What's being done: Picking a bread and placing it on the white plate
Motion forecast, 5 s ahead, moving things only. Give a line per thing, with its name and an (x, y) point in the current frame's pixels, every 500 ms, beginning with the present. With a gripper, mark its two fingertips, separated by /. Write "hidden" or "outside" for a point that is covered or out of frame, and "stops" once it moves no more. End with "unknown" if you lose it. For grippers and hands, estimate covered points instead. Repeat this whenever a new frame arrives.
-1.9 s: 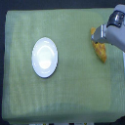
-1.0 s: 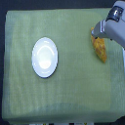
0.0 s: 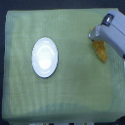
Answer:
golden bread loaf: (99, 45) (98, 45) (98, 44) (98, 43) (98, 42) (96, 40) (93, 39) (83, 42) (60, 49) (46, 55) (43, 57)
robot gripper: (89, 37)/(103, 38) (90, 35)/(104, 36) (90, 35)/(103, 36) (90, 34)/(102, 35) (91, 33)/(101, 34) (89, 31)/(98, 32) (87, 30)/(96, 30) (76, 31)/(85, 32) (54, 38)/(62, 38) (40, 44)/(49, 44) (37, 47)/(46, 47)

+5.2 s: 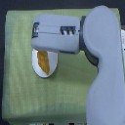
golden bread loaf: (43, 57) (44, 55) (45, 54) stops
robot gripper: (37, 47)/(46, 47) (35, 44)/(49, 44) (34, 41)/(51, 42) (39, 31)/(58, 32) (50, 33)/(68, 35) (69, 42)/(87, 44) (86, 46)/(104, 48) (97, 43)/(114, 44) (100, 38)/(117, 40) (99, 37)/(117, 39) (99, 36)/(116, 38)

